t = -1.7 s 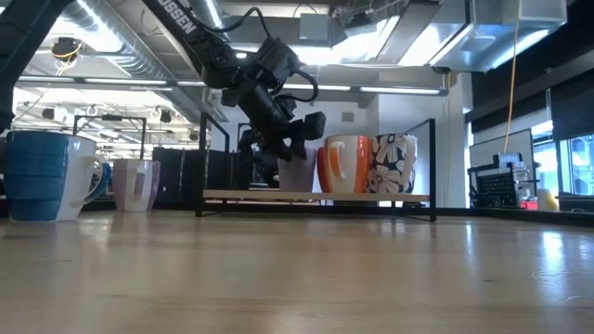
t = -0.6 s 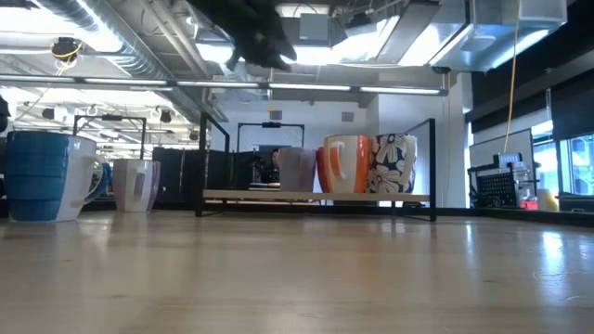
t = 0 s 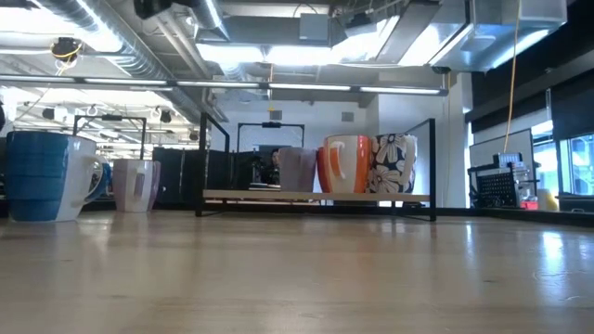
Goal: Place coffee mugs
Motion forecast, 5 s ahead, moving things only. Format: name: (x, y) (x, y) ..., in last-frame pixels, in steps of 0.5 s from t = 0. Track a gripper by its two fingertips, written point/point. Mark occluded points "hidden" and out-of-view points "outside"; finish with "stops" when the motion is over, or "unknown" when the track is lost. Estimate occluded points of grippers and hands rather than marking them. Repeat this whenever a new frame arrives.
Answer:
yellow and white mug: hidden hidden hidden hidden hidden hidden hidden hidden hidden (177, 94) (263, 172)
robot's left gripper: (196, 6)/outside (105, 7)/outside (6, 12)/outside outside outside outside outside outside outside (165, 76)/(162, 75) (249, 162)/(248, 162)
robot's right gripper: outside (351, 3)/(368, 47) outside outside outside outside outside outside outside outside outside

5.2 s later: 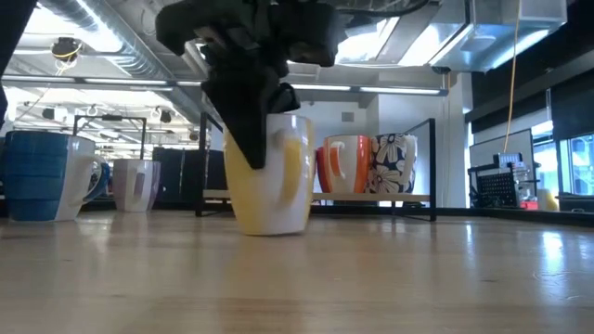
yellow and white mug: (268, 174) (269, 176) (269, 176) (269, 176) (269, 176) (263, 176) (270, 149) (280, 138) (287, 150) (293, 161) (297, 162)
robot's left gripper: (256, 165)/(255, 165) (263, 160)/(256, 158) (261, 39)/(250, 28) outside (92, 6)/outside (93, 6)/outside (100, 8)/outside outside stops
robot's right gripper: outside outside outside (311, 94)/(369, 129) (259, 119)/(303, 134) (275, 155)/(287, 157) (274, 121)/(280, 123) (285, 122)/(289, 123) (291, 134)/(295, 135) (293, 148)/(297, 148) (293, 148)/(300, 149)

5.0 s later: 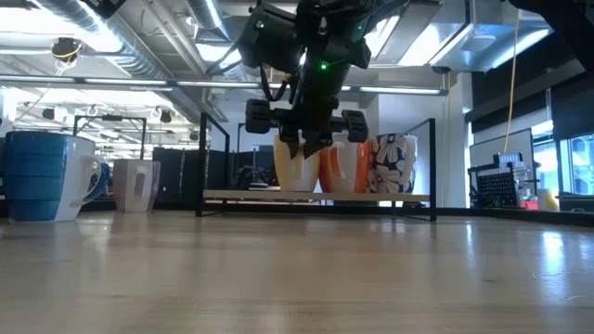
blue and white mug: (54, 176) (54, 176) (54, 176) (54, 176) (56, 176) (59, 176) (59, 176) (59, 176) (59, 176) (97, 163) (134, 158)
robot's left gripper: outside outside outside (40, 64)/(24, 50) (10, 140)/outside (11, 152)/outside (3, 109)/(3, 109) (54, 116)/(37, 111) (41, 153)/(22, 151) (58, 136)/(56, 135) (120, 133)/(118, 133)
robot's right gripper: (293, 148)/(300, 149) (290, 149)/(305, 150) (286, 108)/(307, 112) (250, 47)/(277, 62) (229, 49)/(259, 67) (228, 50)/(258, 67) (227, 52)/(256, 69) (225, 53)/(254, 70) (226, 55)/(255, 71) (233, 47)/(261, 64) (285, 43)/(307, 55)

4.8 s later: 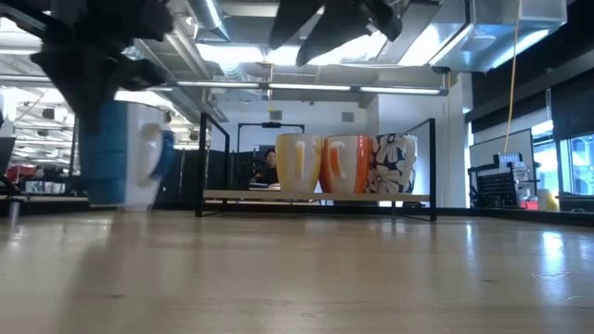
blue and white mug: (124, 153) (149, 166) (163, 174) (163, 174) (163, 174) (163, 174) (163, 174) (163, 174) (163, 174) (161, 145) (207, 86)
robot's left gripper: (94, 129)/(92, 128) (131, 151)/(127, 151) (134, 64)/(112, 54) outside outside (96, 0)/outside (123, 28)/(110, 15) (173, 97)/(161, 85) (181, 152)/(169, 145) (175, 153)/(174, 153) (236, 63)/(236, 62)
robot's right gripper: (268, 35)/(292, 50) (293, 49)/(316, 61) (272, 39)/(296, 55) outside/(212, 21) (179, 33)/(200, 53) (168, 110)/(191, 123) outside/(234, 7) outside outside outside outside

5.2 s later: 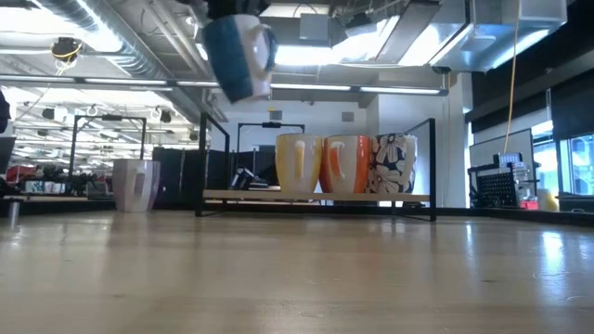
blue and white mug: (239, 58) (242, 108) (245, 136) (249, 149) (253, 162) stops
robot's left gripper: (252, 49)/(251, 49) (261, 88)/(261, 88) (259, 123)/(258, 123) (264, 141)/(263, 141) (265, 149)/(264, 149) (265, 152)/(264, 152) (268, 151)/(265, 152) (269, 134)/(266, 135) (242, 34)/(243, 32) (165, 80)/(171, 75) (151, 131)/(159, 129)

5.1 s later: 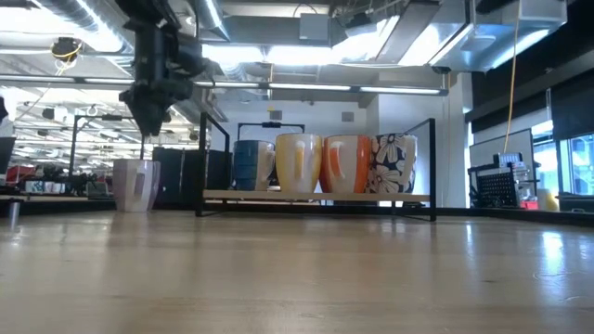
lilac and white mug: (135, 185) (139, 185) (136, 184) (129, 185) (128, 185) (140, 155) (171, 98) (208, 63) (235, 86) (249, 120) (248, 148)
robot's left gripper: (148, 136)/(156, 135) (148, 163)/(156, 162) (152, 162)/(161, 161) (147, 157)/(157, 156) (140, 174)/(147, 173) (143, 163)/(143, 163) (174, 82)/(175, 82) (215, 32)/(215, 31) (242, 56)/(242, 55) (252, 108)/(253, 108) (255, 133)/(255, 133)
robot's right gripper: outside outside/(482, 11) outside/(483, 13) outside/(486, 14) outside/(487, 17) outside/(483, 16) outside/(485, 16) stops

